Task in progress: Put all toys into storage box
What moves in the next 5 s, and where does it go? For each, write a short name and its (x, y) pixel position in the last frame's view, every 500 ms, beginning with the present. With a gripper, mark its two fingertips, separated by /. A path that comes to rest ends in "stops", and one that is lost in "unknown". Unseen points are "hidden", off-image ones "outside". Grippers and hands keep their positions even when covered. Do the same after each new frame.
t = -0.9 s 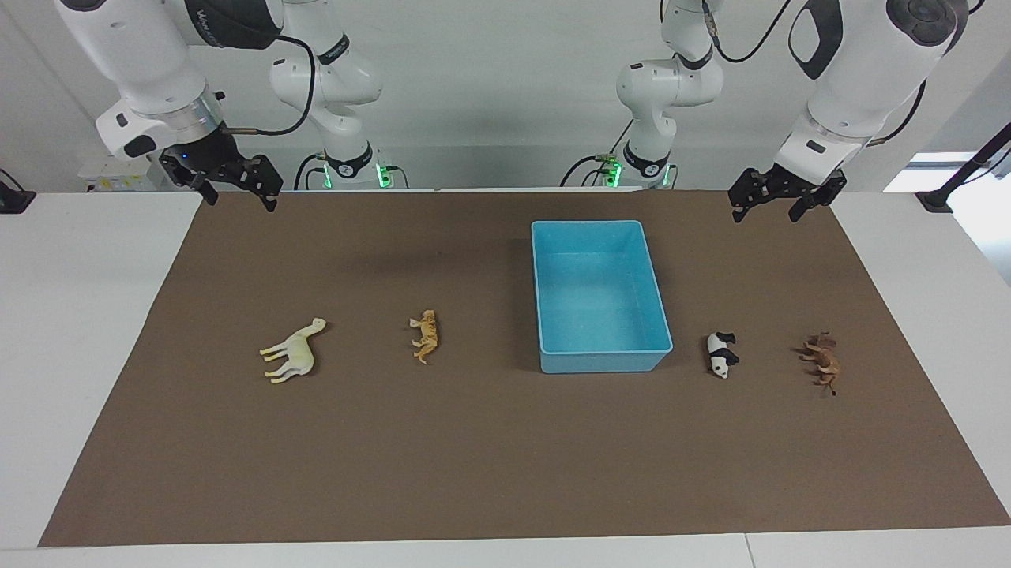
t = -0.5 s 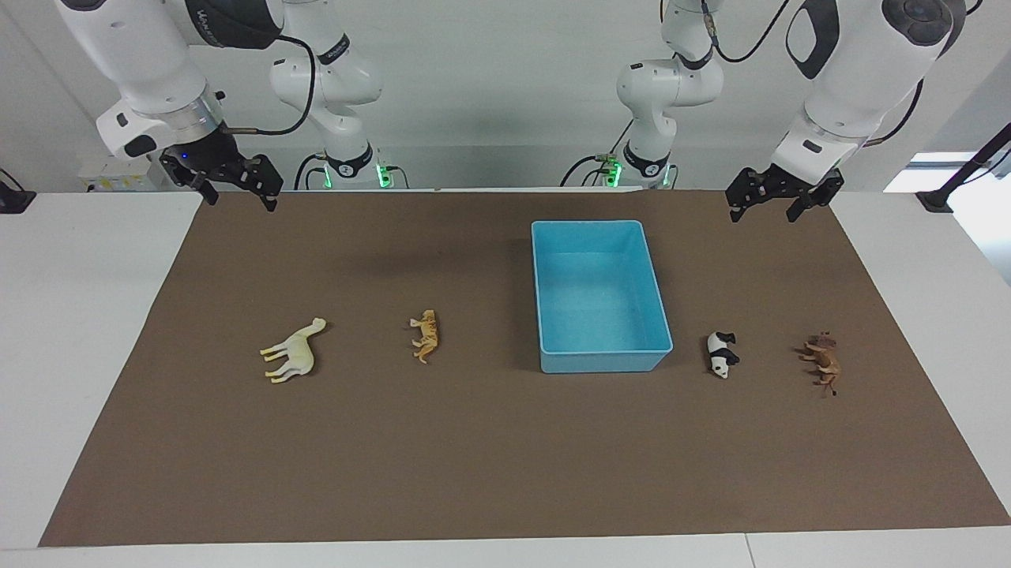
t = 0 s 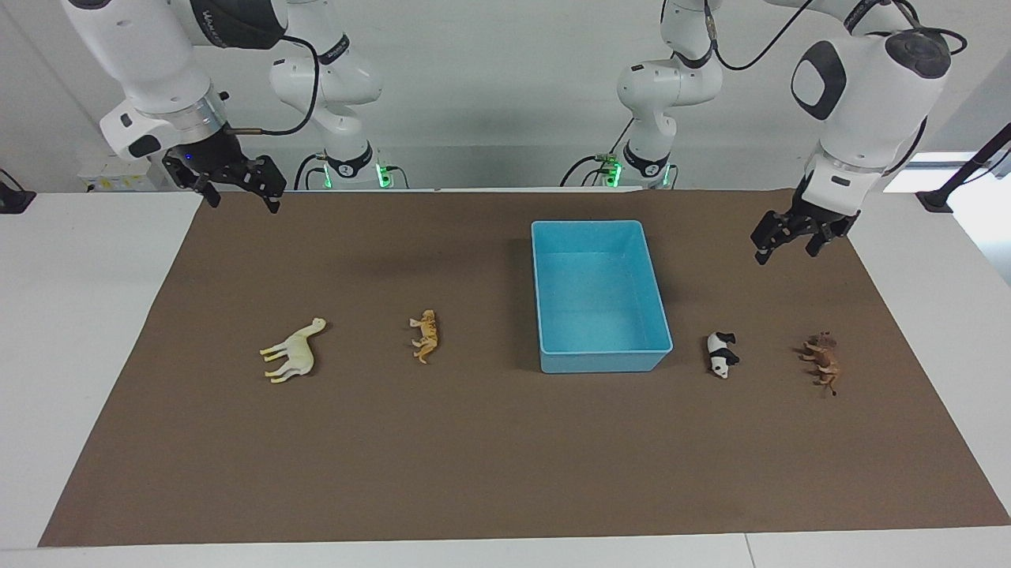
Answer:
cream toy llama: (294, 352) (294, 352) (294, 352) (294, 352) (293, 352) (291, 355) (287, 356) (296, 359) (389, 319) (556, 254) (580, 252)
toy panda: (722, 353) (722, 353) (722, 353) (722, 353) (724, 353) (733, 353) (706, 325) (602, 314) (577, 298) stops
robot's left gripper: (766, 260)/(813, 252) (746, 319)/(790, 313) (719, 343)/(761, 339) (707, 348)/(748, 344) (705, 350)/(738, 347) (716, 349)/(739, 346) (698, 317)/(721, 309) (591, 296)/(620, 285) (622, 301)/(662, 283) (754, 311)/(798, 302) (806, 325)/(851, 317)
robot's right gripper: (218, 203)/(273, 209) (223, 274)/(278, 267) (251, 345)/(301, 330) (267, 358)/(314, 340) (275, 374)/(320, 356) (266, 374)/(312, 357) (281, 370)/(302, 364) (290, 372)/(311, 367) (382, 330)/(404, 325) (552, 265)/(572, 262) (592, 256)/(619, 254)

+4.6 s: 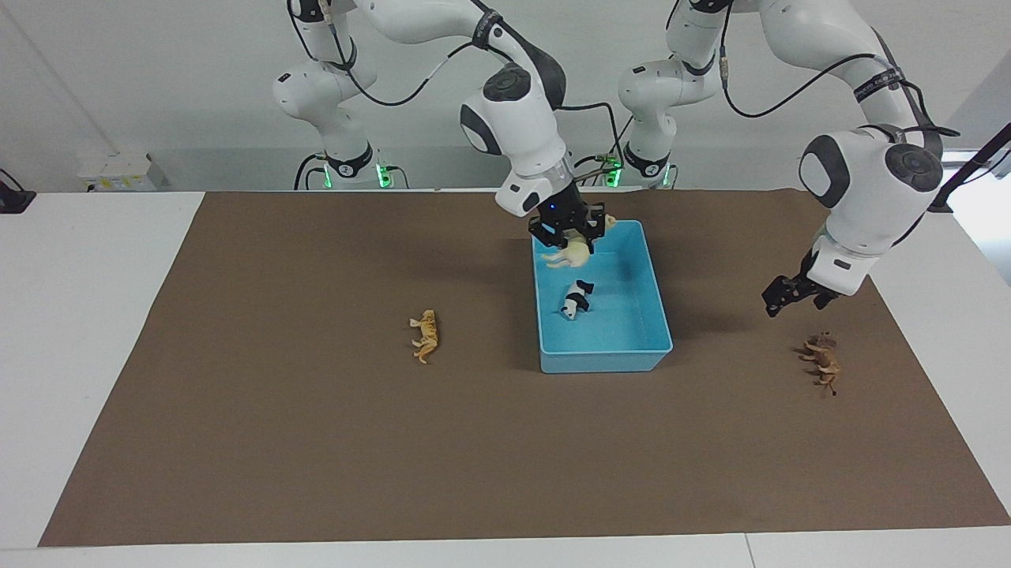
orange toy tiger: (425, 336) (425, 336) (425, 336) (425, 336) (425, 336) (425, 336) (422, 335) (424, 332) (475, 295) (583, 259) (566, 289)
brown toy lion: (823, 360) (823, 360) (823, 360) (823, 360) (823, 359) (813, 353) (702, 322) (632, 312) (616, 308) stops
robot's left gripper: (775, 313)/(819, 305) (808, 325)/(854, 317) (810, 349)/(855, 343) (818, 368)/(862, 362) (816, 370)/(852, 365) (818, 366)/(833, 362) (719, 336)/(731, 326) (631, 324)/(646, 308) (710, 282)/(746, 259) (764, 223)/(813, 215) (742, 223)/(793, 220)
robot's right gripper: (570, 258)/(590, 254) (588, 252)/(621, 251) (510, 287)/(557, 291) (424, 333)/(470, 333) (408, 339)/(452, 338) (401, 344)/(444, 343) (408, 345)/(439, 345) (420, 342)/(434, 342) (478, 299)/(495, 298) (582, 265)/(600, 263) (562, 262)/(608, 260)

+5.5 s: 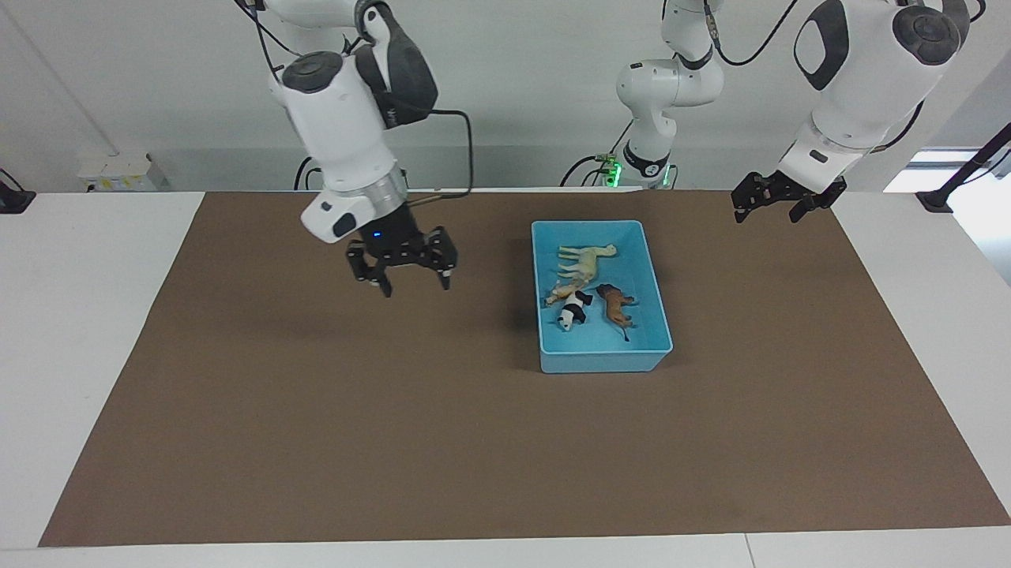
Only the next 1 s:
robot's right gripper: (387, 295)/(441, 288) (244, 286)/(302, 282) (217, 210)/(276, 208)

